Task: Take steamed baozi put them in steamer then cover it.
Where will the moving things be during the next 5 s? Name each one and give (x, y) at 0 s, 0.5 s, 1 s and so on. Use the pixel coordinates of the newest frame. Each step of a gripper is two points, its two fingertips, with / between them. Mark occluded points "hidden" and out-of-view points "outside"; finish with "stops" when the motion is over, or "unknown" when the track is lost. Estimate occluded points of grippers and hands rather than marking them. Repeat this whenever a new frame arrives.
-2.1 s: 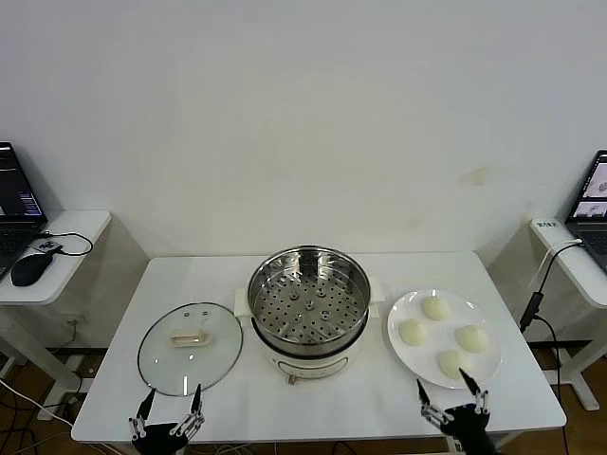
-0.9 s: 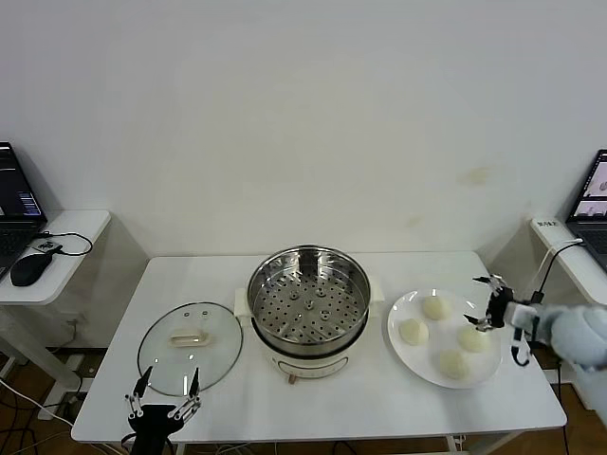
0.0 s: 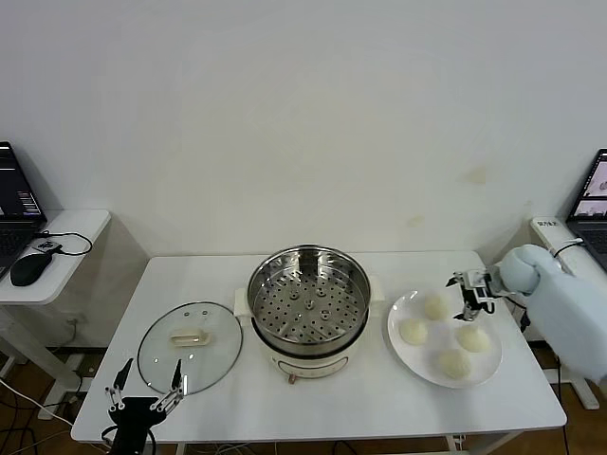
white baozi: (435, 307) (435, 307) (435, 307) (436, 289) (427, 274) (383, 270) (338, 267) (303, 264) (306, 269) (308, 273) (308, 273)
robot's left gripper: (129, 359)/(177, 360) (130, 360)/(177, 361) (130, 358)/(177, 359) (129, 354)/(177, 354) (133, 347)/(180, 347) (128, 342)/(175, 341) (124, 343)/(170, 340) (127, 341)/(173, 339) (129, 340)/(175, 337) (130, 336)/(177, 334) (127, 332)/(174, 332)
robot's right gripper: (443, 289)/(448, 320) (436, 293)/(443, 322) (436, 299)/(441, 322) (436, 287)/(441, 310) (418, 242)/(425, 267) (350, 224)/(363, 248) (301, 246)/(321, 265) (296, 263)/(319, 276) (292, 265)/(322, 280) (310, 240)/(334, 267) (397, 256)/(412, 291)

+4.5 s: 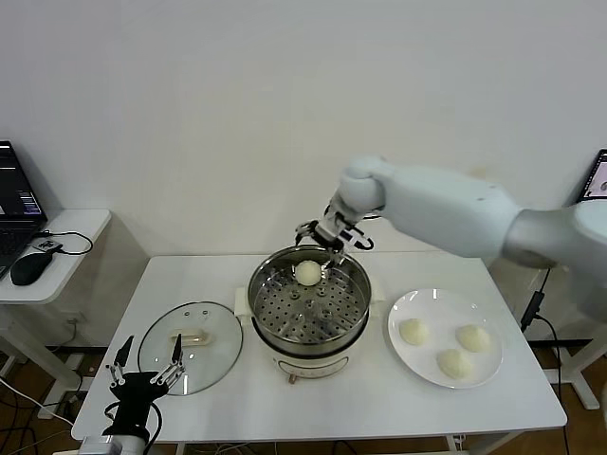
white baozi: (414, 332) (414, 332) (414, 332) (414, 332) (414, 332) (414, 332) (417, 327) (412, 306) (356, 286) (301, 266) (289, 281)
robot's left gripper: (130, 336)/(177, 334) (127, 332)/(174, 332) (125, 332)/(172, 332) (119, 332)/(167, 332) (117, 333)/(165, 333) (120, 337)/(167, 336) (118, 336)/(165, 335) (119, 330)/(166, 330) (121, 329)/(168, 329) (109, 329)/(158, 328) (108, 329)/(157, 328)
robot's right gripper: (310, 240)/(334, 267) (397, 256)/(412, 291) (438, 296)/(450, 332) (433, 312)/(444, 346) (410, 316)/(419, 348) (410, 322)/(417, 349) (415, 321)/(421, 342) (418, 285)/(423, 307) (356, 241)/(361, 265) (292, 263)/(296, 286) (275, 286)/(278, 310)

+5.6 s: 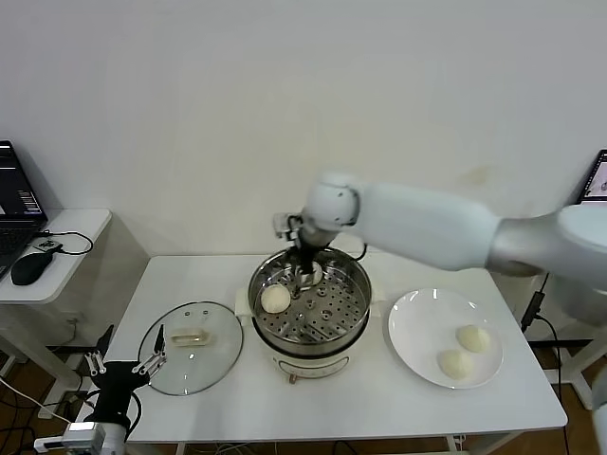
white baozi: (454, 363) (454, 363) (454, 363) (454, 363) (454, 363) (454, 363) (433, 322) (412, 280) (368, 277) (307, 299) (302, 321)
robot's left gripper: (111, 325)/(159, 325) (117, 330)/(164, 331) (122, 337)/(169, 338) (119, 340)/(166, 341) (117, 340)/(165, 341) (117, 340)/(164, 340) (117, 336)/(164, 336) (118, 332)/(166, 333) (111, 332)/(159, 332) (101, 331)/(151, 329) (101, 332)/(150, 329)
robot's right gripper: (300, 258)/(307, 291) (397, 269)/(409, 305) (455, 317)/(469, 355) (457, 343)/(472, 379) (454, 349)/(467, 383) (452, 354)/(460, 378) (453, 338)/(461, 361) (427, 269)/(434, 293) (347, 258)/(359, 280) (301, 293)/(319, 311) (295, 315)/(317, 328)

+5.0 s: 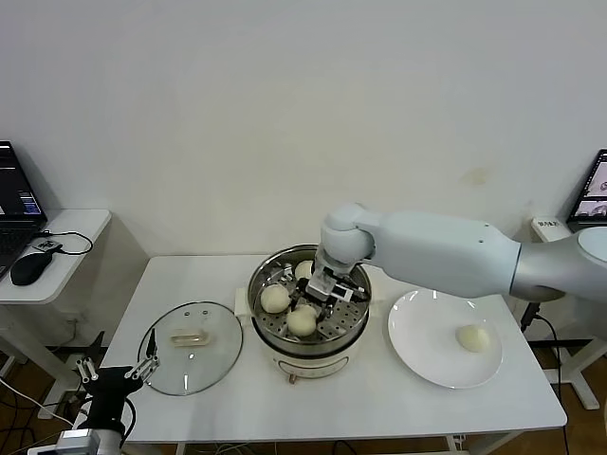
white baozi: (472, 338) (472, 338) (472, 338) (472, 338) (472, 338) (472, 338) (472, 338) (472, 327) (451, 314) (397, 297) (343, 281)
robot's left gripper: (101, 332)/(150, 329) (105, 331)/(154, 329) (107, 327)/(156, 326) (117, 327)/(165, 327) (114, 332)/(163, 332) (110, 333)/(159, 333) (107, 333)/(155, 333) (104, 333)/(154, 333) (110, 328)/(159, 328) (110, 322)/(160, 323) (106, 323)/(156, 323)
robot's right gripper: (295, 315)/(317, 328) (298, 305)/(331, 324) (341, 260)/(364, 292) (429, 273)/(442, 309) (471, 306)/(484, 341) (479, 322)/(490, 355) (472, 327)/(481, 356) (471, 328)/(478, 350) (460, 287)/(466, 311) (383, 246)/(388, 271) (336, 264)/(339, 288)

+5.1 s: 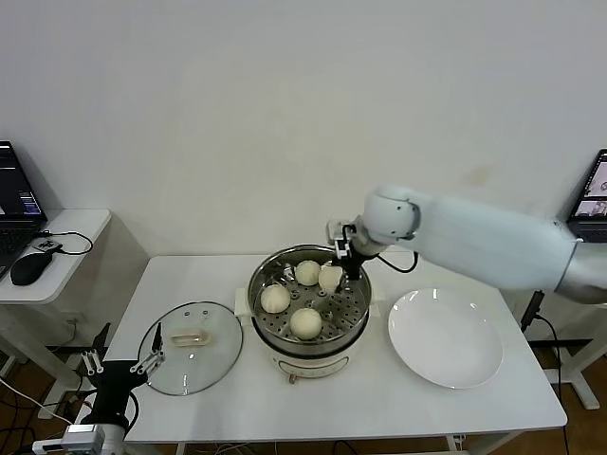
white baozi: (332, 278) (334, 284) (336, 289) stops
robot's left gripper: (107, 323)/(156, 323) (106, 324)/(156, 324) (105, 323)/(155, 322) (108, 326)/(158, 325) (117, 338)/(166, 338) (113, 330)/(154, 343) (153, 343)/(172, 364) (169, 320)/(181, 342) (174, 312)/(185, 333) (179, 307)/(188, 328) (181, 306)/(189, 324)
robot's right gripper: (335, 270)/(338, 295) (339, 284)/(342, 308) (340, 270)/(343, 303) (350, 249)/(340, 285) (391, 231)/(359, 257) (483, 293)/(442, 299) (548, 331)/(500, 327) (566, 358)/(516, 350) (571, 367)/(520, 359) (566, 371)/(516, 363) (559, 373)/(510, 365)

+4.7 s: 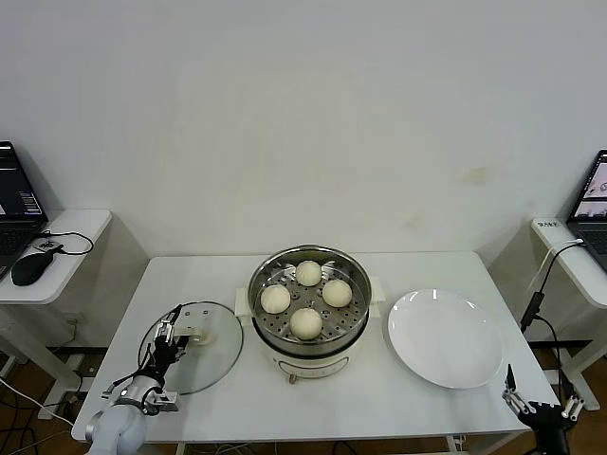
glass lid with cream handle: (190, 349) (190, 349) (187, 347) (161, 329) (149, 291) (220, 280) (267, 281) (303, 289) (310, 291) stops
robot's left gripper: (180, 305)/(189, 327) (183, 308)/(189, 322) (184, 315)/(185, 317) (158, 298)/(159, 300) (139, 257)/(140, 259) (208, 242)/(209, 245) (260, 240)/(261, 243) (297, 250)/(297, 253) (309, 253)/(309, 255) (308, 254)/(308, 257) (309, 258)/(309, 260)
robot's right gripper: (565, 373)/(515, 365) (555, 372)/(507, 365) (550, 372)/(502, 366) (540, 368)/(493, 364) (525, 364)/(479, 363) (502, 361)/(458, 361) (489, 358)/(447, 361) (486, 361)/(445, 365) (485, 364)/(444, 367) stops

